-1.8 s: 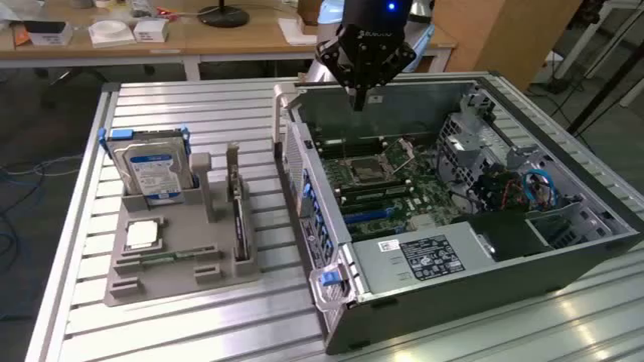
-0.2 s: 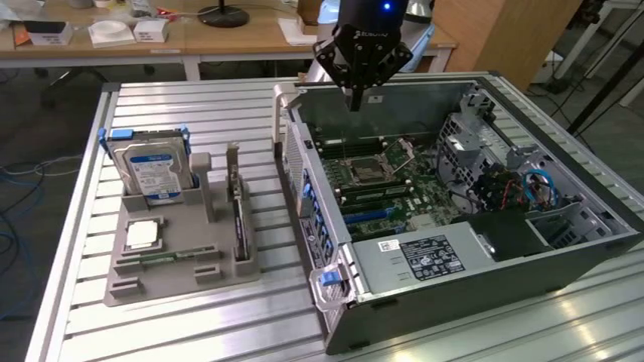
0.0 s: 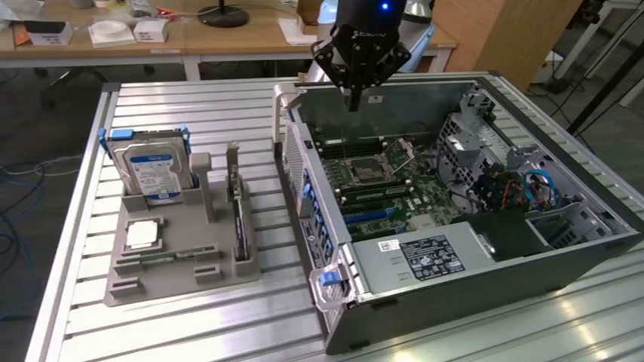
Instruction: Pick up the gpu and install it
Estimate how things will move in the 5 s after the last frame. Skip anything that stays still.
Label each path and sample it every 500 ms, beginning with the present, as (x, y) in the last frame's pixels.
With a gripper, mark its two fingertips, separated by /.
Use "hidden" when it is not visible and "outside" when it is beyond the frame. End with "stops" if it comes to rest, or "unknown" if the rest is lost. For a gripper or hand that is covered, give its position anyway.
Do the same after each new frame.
gripper: (350, 108)/(349, 108) (344, 109)/(344, 109) (336, 110)/(336, 110) (328, 111)/(328, 111) (321, 111)/(321, 111) (313, 112)/(313, 112) (306, 113)/(305, 113) (298, 114)/(297, 114) (289, 115)/(288, 115) (276, 117)/(276, 117) (262, 118)/(261, 118)

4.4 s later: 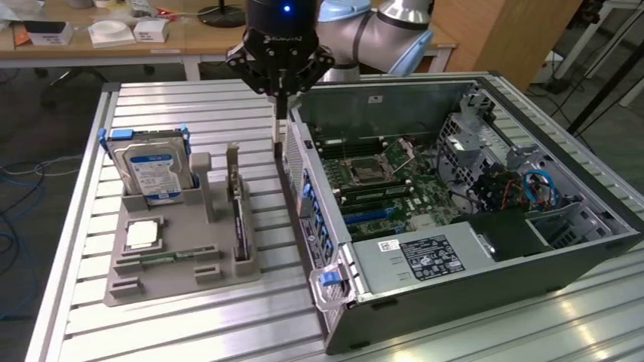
gripper: (279, 116)/(279, 116) (265, 118)/(264, 118) (250, 119)/(250, 119) (240, 120)/(239, 120) (228, 121)/(228, 121) (225, 122)/(224, 122) (225, 122)/(224, 122) (225, 122)/(224, 122) (230, 122)/(219, 122) (238, 121)/(211, 122) (243, 119)/(204, 121)

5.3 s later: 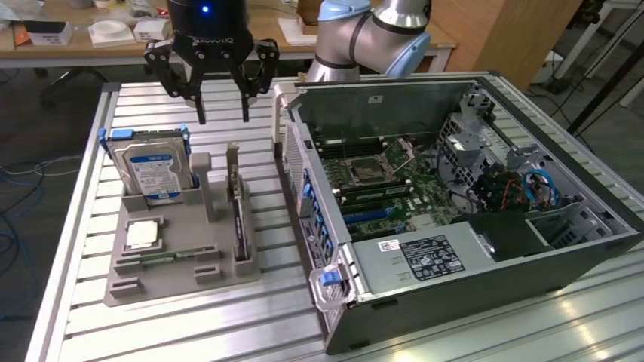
gripper: (243, 119)/(204, 121) (244, 120)/(205, 122) (244, 121)/(205, 123) (244, 126)/(206, 128) (245, 133)/(207, 135) (246, 140)/(208, 142) (246, 146)/(209, 149) (247, 153)/(210, 155) (248, 159)/(211, 162) (249, 165)/(212, 168) (249, 168)/(213, 171)

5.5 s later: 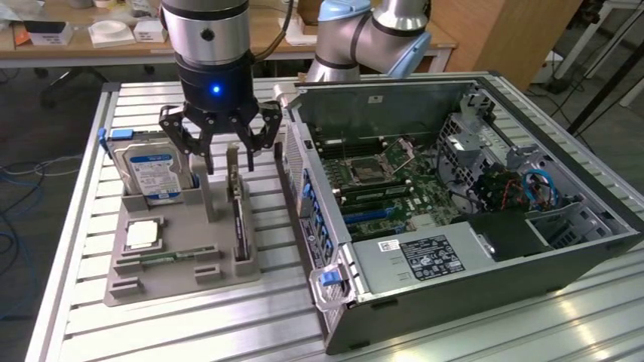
gripper: (249, 168)/(213, 171) (249, 169)/(213, 171) (249, 169)/(213, 172) (249, 170)/(213, 173) (250, 172)/(213, 175) (250, 175)/(214, 178) (250, 178)/(214, 181) (251, 183)/(215, 186) (251, 187)/(216, 190) (252, 192)/(217, 195) (253, 196)/(218, 199)

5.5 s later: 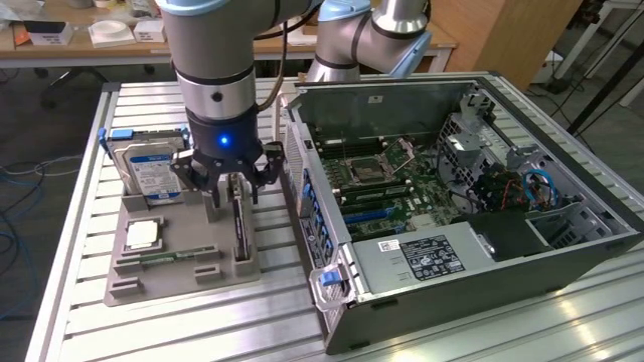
gripper: (253, 200)/(219, 204) (254, 205)/(220, 208) (254, 209)/(221, 212) (253, 212)/(220, 216) (252, 214)/(220, 217) (253, 215)/(220, 218) (254, 215)/(221, 218) (253, 215)/(221, 218) (251, 216)/(224, 219) stops

